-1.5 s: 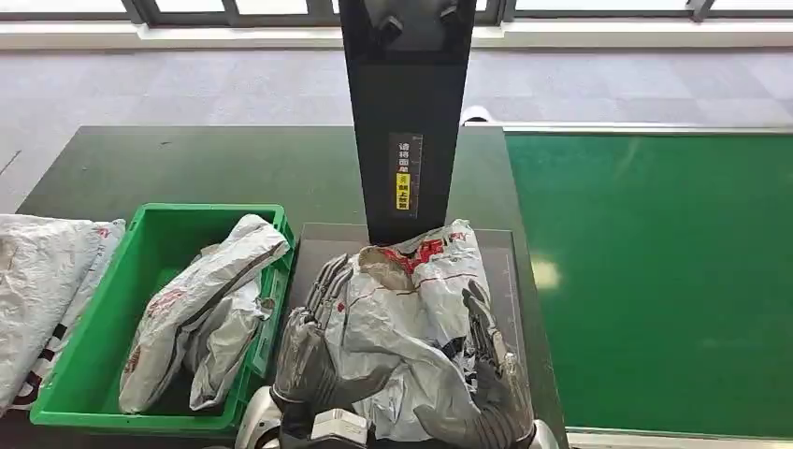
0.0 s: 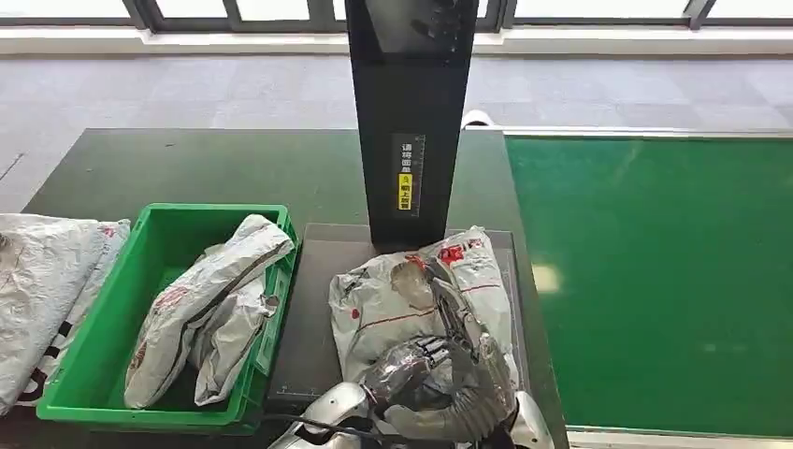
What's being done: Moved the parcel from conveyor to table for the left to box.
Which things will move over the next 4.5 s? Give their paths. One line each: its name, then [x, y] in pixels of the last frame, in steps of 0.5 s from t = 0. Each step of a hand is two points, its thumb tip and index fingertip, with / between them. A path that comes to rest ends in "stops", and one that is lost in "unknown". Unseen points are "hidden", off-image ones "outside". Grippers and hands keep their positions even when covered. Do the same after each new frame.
white plastic parcel with red and black print: [423, 320] [417, 321] [391, 313] [328, 280] [305, 279] [71, 263] [78, 313] [98, 341] [161, 311] [200, 293]
left robot hand: [451, 387]/[463, 347] [453, 394]/[457, 360] [412, 374]/[424, 342] [295, 310]/[306, 272] [268, 319]/[280, 275] [53, 363]/[27, 310] [99, 337]/[58, 330] [150, 318]/[103, 336] [192, 301]/[166, 297] [217, 291]/[204, 274]
right robot hand: [388, 414]/[432, 280] [400, 405]/[450, 271] [412, 398]/[467, 256] [429, 387]/[491, 247] [428, 383]/[488, 244] [437, 376]/[511, 253] [436, 392]/[504, 271] [434, 399]/[497, 280] stops

